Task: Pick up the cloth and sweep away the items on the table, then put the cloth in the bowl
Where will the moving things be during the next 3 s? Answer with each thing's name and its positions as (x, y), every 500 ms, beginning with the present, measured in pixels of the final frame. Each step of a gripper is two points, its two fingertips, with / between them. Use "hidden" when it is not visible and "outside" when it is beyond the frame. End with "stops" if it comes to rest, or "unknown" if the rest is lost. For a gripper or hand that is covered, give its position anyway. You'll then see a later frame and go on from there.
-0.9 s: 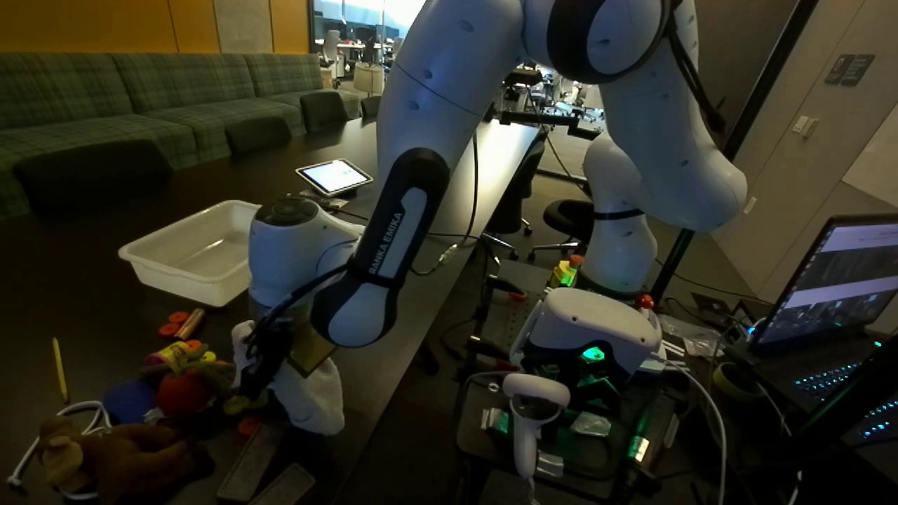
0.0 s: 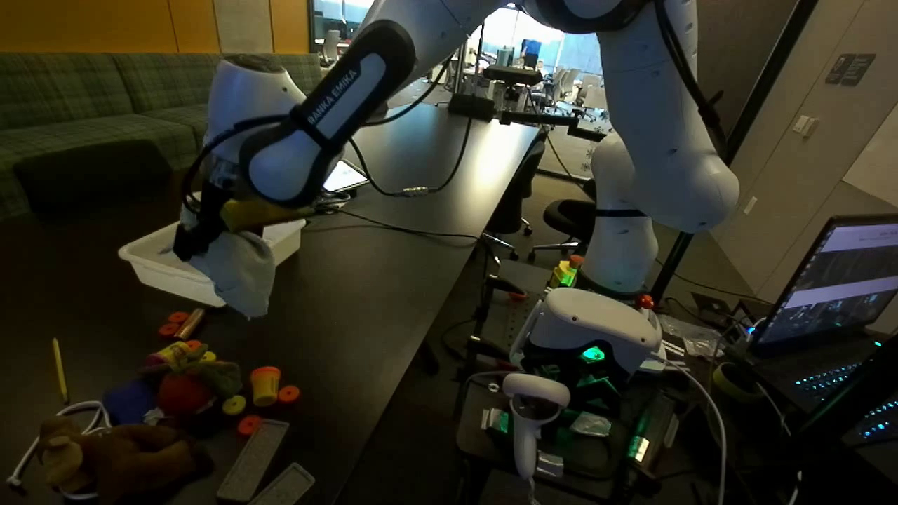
white cloth: (227, 264) (214, 210) (211, 211) (216, 224) (224, 236) (232, 249) (233, 250)
gripper: (221, 261)/(211, 264) (211, 206)/(201, 207) (209, 216)/(200, 217) (226, 210)/(208, 210) (251, 189)/(215, 189) (256, 171)/(214, 172) (278, 178)/(237, 184)

